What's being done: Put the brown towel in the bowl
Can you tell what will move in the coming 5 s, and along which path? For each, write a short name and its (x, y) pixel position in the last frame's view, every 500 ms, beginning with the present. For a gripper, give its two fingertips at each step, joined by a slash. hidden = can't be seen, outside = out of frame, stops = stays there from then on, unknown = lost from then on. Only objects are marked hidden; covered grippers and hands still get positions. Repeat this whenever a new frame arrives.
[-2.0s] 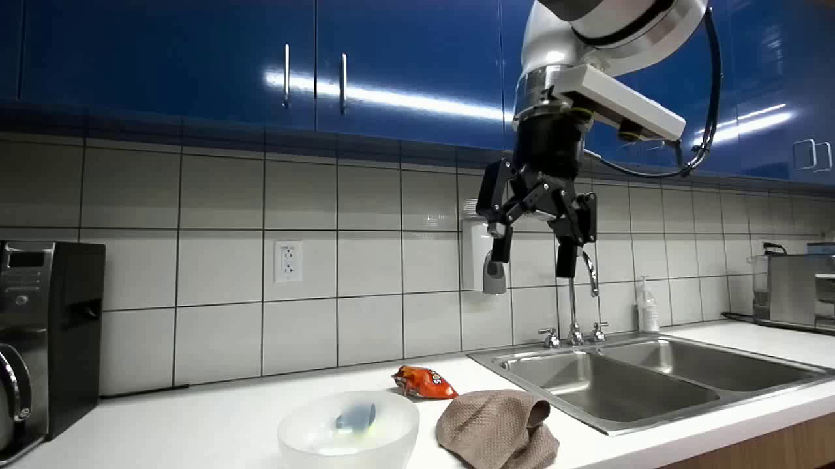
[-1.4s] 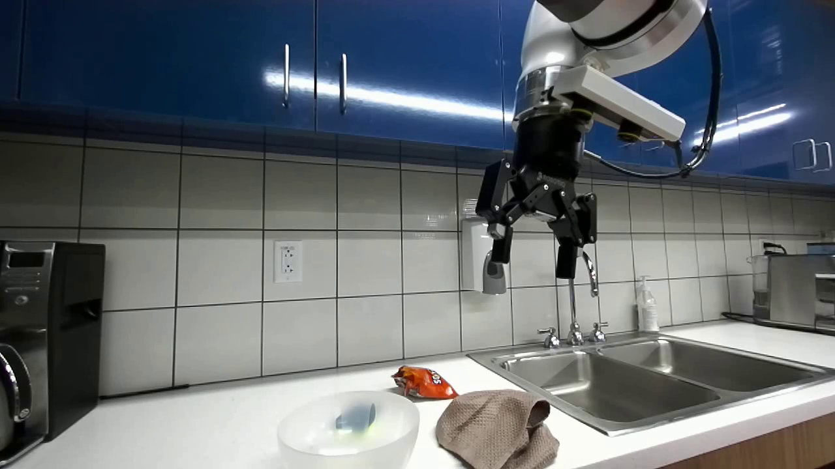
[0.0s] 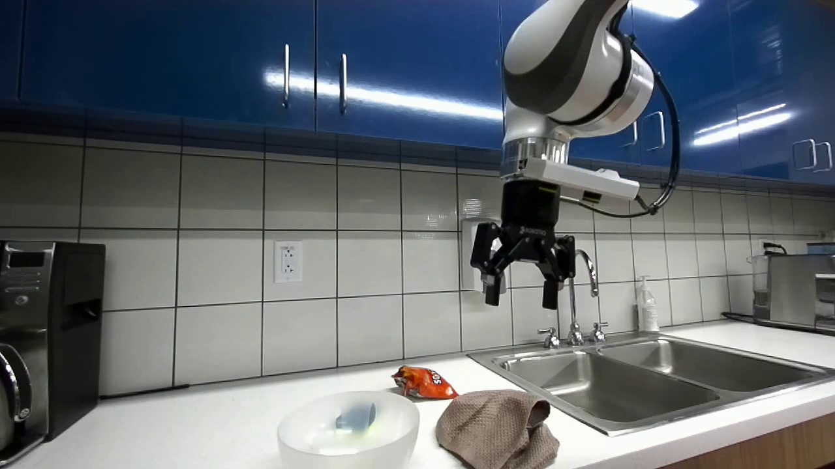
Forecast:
gripper: (546, 308)/(495, 305) (545, 320)/(495, 323) (547, 337)/(497, 342) (546, 363)/(496, 368) (534, 375)/(484, 379) (525, 381)/(476, 384) (519, 392)/(472, 396) (525, 405)/(477, 410) (530, 409)/(482, 414) (531, 409)/(481, 415) (538, 413)/(487, 420)

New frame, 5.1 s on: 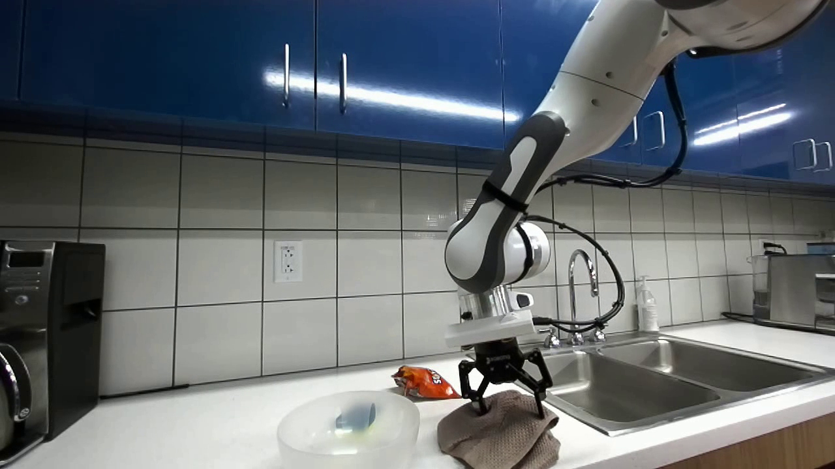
brown towel: (500, 431) (505, 435) (509, 437) (504, 417) (494, 383) (482, 344) (470, 311) (457, 293) (438, 284) (411, 273) (384, 278)
gripper: (540, 416)/(489, 423) (541, 428)/(502, 434) (526, 433)/(518, 435) (513, 405)/(509, 405) (498, 333)/(494, 333) (492, 299)/(488, 299) (482, 267)/(479, 267) (471, 248)/(467, 248) (452, 237)/(449, 237) (428, 221)/(424, 221) (403, 220)/(399, 219)

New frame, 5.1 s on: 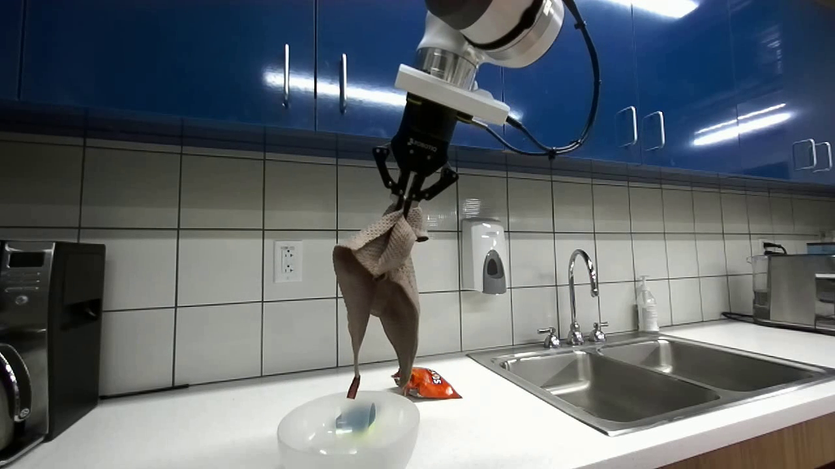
brown towel: (381, 279) (361, 311) (351, 349) (353, 370) (355, 391) (356, 411) (356, 418) stops
gripper: (400, 222)/(396, 221) (383, 253)/(379, 252) (372, 286)/(368, 285) (366, 325)/(362, 325) (375, 360)/(371, 360) (371, 370)/(367, 370) (372, 405)/(354, 406) (386, 369)/(335, 369) (420, 318)/(361, 318) (501, 303)/(447, 302) (510, 304)/(457, 304)

